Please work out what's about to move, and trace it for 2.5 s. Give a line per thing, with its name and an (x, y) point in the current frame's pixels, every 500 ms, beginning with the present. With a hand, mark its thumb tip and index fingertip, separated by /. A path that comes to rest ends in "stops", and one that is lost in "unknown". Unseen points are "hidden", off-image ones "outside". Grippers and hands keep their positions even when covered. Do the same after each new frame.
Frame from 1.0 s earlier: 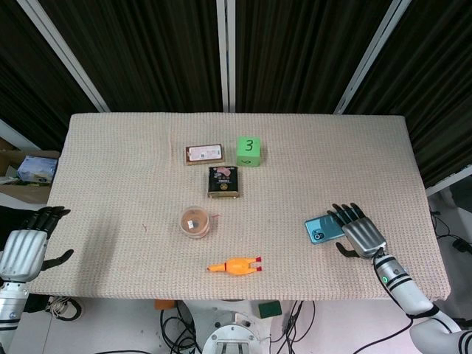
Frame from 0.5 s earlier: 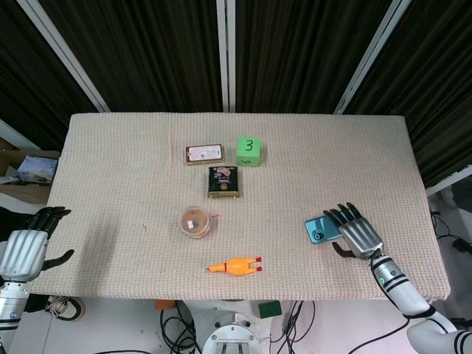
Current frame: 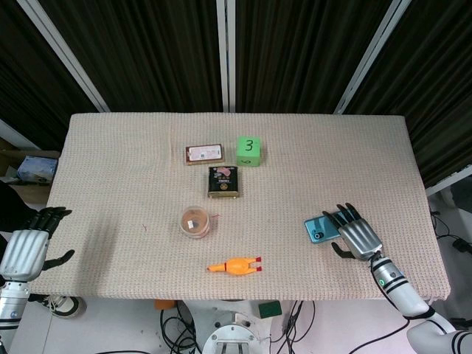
teal smartphone: (330, 227) (329, 224) (330, 225) (335, 222) (334, 211) (333, 206)
right robot hand: (333, 243)/(323, 212) (334, 240)/(319, 212) (333, 237)/(321, 214) (333, 228)/(325, 213) (326, 219)/(310, 191) (336, 219)/(328, 183)

